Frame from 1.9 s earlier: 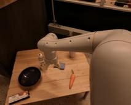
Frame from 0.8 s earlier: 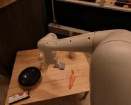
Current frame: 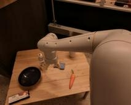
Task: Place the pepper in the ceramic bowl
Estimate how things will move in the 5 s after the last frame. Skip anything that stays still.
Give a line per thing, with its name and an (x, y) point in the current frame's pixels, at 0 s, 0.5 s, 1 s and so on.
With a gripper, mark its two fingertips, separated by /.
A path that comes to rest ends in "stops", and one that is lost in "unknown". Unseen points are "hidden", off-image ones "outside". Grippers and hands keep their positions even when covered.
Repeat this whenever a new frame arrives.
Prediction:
robot's right gripper: (47, 68)/(59, 67) (47, 68)/(59, 67) (55, 66)/(67, 67) (70, 65)/(82, 68) (70, 67)/(82, 70) (65, 69)/(76, 72) (66, 70)/(77, 73) (66, 71)/(77, 74) (67, 72)/(77, 76) (67, 73)/(77, 77) (67, 73)/(77, 77)

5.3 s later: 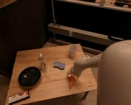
orange carrot-shaped pepper: (72, 80) (72, 80) (72, 80) (72, 80) (72, 80) (70, 78) (68, 75) (59, 69) (45, 67) (37, 69) (37, 69)
clear plastic water bottle: (42, 63) (42, 63) (42, 63) (42, 63) (42, 63) (42, 63) (42, 63) (42, 63) (40, 63) (30, 60) (33, 52)
robot's right gripper: (67, 73)/(77, 77) (66, 73)/(77, 77) (66, 73)/(76, 77) (67, 74)/(76, 77) (67, 74)/(75, 77) (68, 75)/(74, 76) (66, 71)/(72, 72) (53, 64)/(59, 64) (37, 64)/(44, 61) (29, 67)/(36, 63) (30, 68)/(37, 64)

